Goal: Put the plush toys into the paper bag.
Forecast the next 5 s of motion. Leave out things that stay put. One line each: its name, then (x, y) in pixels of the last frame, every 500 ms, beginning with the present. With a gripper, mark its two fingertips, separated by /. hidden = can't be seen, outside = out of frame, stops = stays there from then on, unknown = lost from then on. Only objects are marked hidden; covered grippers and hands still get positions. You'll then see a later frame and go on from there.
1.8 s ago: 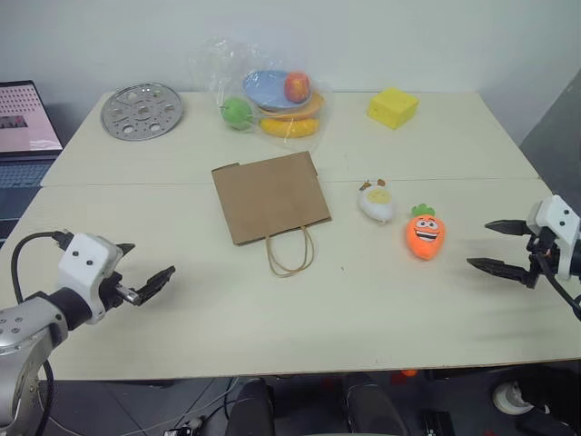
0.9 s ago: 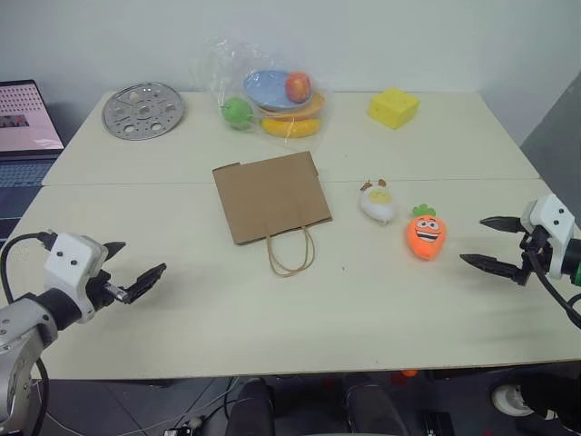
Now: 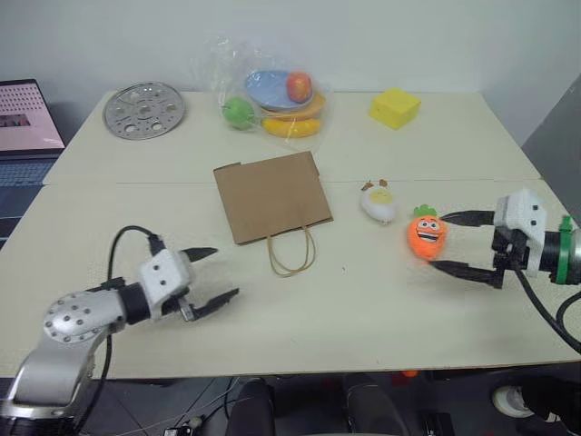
brown paper bag: (272, 198) (279, 197) (282, 196) (283, 204) (283, 210) (283, 210) (284, 210) (285, 209) (284, 204) (280, 196) (277, 188)
left gripper: (218, 250)/(239, 290) (259, 243)/(274, 283) (283, 249)/(289, 271) (289, 262)/(291, 268) (290, 265)/(292, 272) (292, 262)/(296, 278) (292, 248)/(296, 263) (292, 227)/(293, 234) (291, 199)/(291, 202) (280, 150)/(280, 154) (268, 102)/(269, 106)
right gripper: (439, 218)/(428, 263) (409, 232)/(401, 279) (395, 242)/(388, 292) (394, 248)/(387, 297) (393, 250)/(386, 299) (391, 249)/(384, 298) (367, 243)/(362, 279) (328, 234)/(326, 246) (302, 227)/(302, 231) (298, 227)/(298, 232) (295, 227)/(294, 233)

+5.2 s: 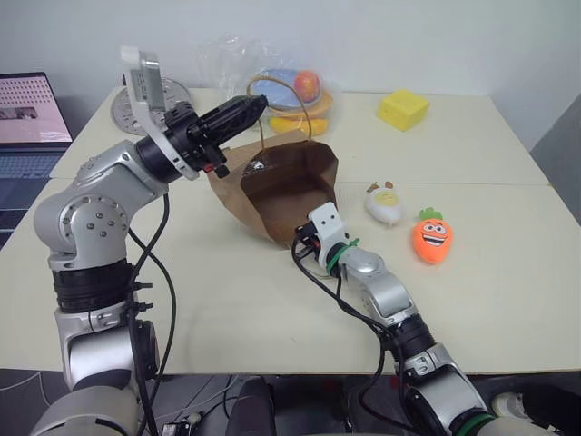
brown paper bag: (277, 187) (285, 192) (287, 193) stops
white egg plush toy: (387, 203) (387, 203) (387, 203) (385, 202) (363, 207) (301, 213) hidden (277, 213) (275, 214) stops
orange carrot plush toy: (435, 237) (435, 237) (435, 237) (435, 237) (435, 237) (435, 237) (435, 237) (435, 237) (435, 237) (397, 233) (334, 227)
left gripper: (266, 98)/(267, 103) (290, 169)/(290, 173) (293, 176)/(294, 181) (290, 174)/(291, 178) (284, 170)/(285, 175) (286, 173)/(287, 177) (287, 170)/(288, 173) (292, 163)/(293, 167) (290, 167)/(291, 171) stops
right gripper: (295, 226)/(294, 232) (290, 211)/(289, 218) (367, 200)/(347, 238) (394, 198)/(377, 215) (370, 204)/(363, 216) (314, 209)/(310, 221) (277, 198)/(263, 211) (316, 197)/(305, 245) (413, 224)/(397, 265) (396, 228)/(385, 254) (338, 223)/(330, 238)

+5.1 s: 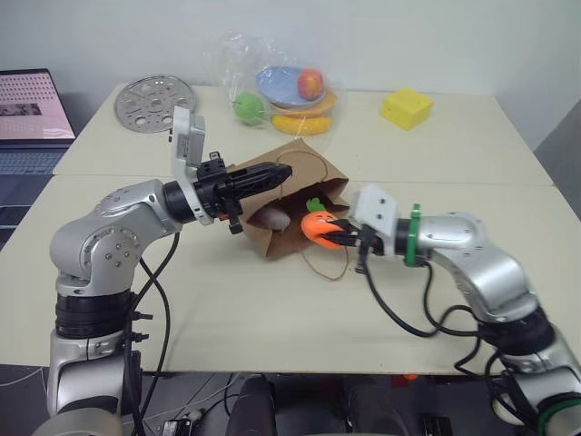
brown paper bag: (290, 196) (290, 196) (290, 195) (287, 196) (282, 200) (285, 211) (299, 204) (312, 197) (321, 194) (323, 194) (325, 195)
white egg plush toy: (272, 218) (275, 219) (274, 219) (273, 219) (273, 219) (285, 231) hidden hidden hidden hidden hidden
orange carrot plush toy: (321, 226) (303, 202) (295, 202) (292, 200) (289, 199) (294, 212) (304, 203) (314, 194) (320, 190) (322, 192) (325, 195)
left gripper: (291, 168)/(291, 173) (293, 170)/(293, 174) (294, 168)/(295, 172) (292, 156)/(293, 161) (290, 137)/(291, 141) (289, 124)/(290, 129) (297, 128)/(298, 132) (306, 131)/(307, 135) (304, 132)/(310, 144) (289, 149)/(300, 167) (274, 167)/(290, 190)
right gripper: (326, 222)/(320, 235) (309, 189)/(299, 208) (326, 193)/(310, 227) (350, 210)/(337, 243) (346, 200)/(339, 216) (343, 180)/(341, 183) (346, 173)/(344, 176) (348, 166)/(348, 170) (355, 162)/(349, 171) (369, 180)/(361, 204) (383, 199)/(372, 236)

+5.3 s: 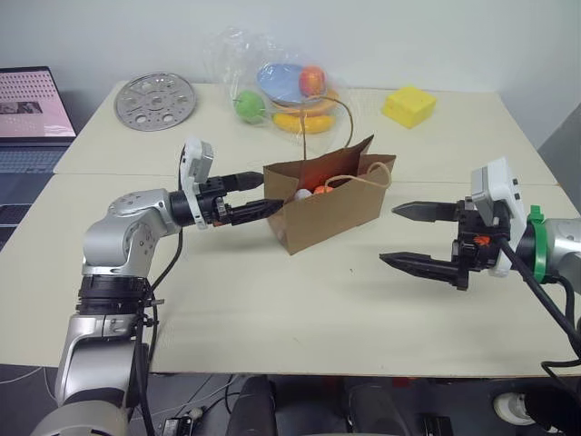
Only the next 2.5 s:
brown paper bag: (327, 195) (327, 197) (328, 198) (335, 208) (348, 236) (348, 236)
left gripper: (265, 178)/(284, 203) (269, 184)/(288, 211) (276, 187)/(298, 211) (292, 197)/(304, 208) (301, 217)/(305, 225) (283, 217)/(294, 240)
right gripper: (391, 210)/(379, 256) (389, 212)/(378, 257) (389, 213)/(377, 257) (409, 215)/(391, 259) (451, 218)/(428, 261) (449, 217)/(428, 261)

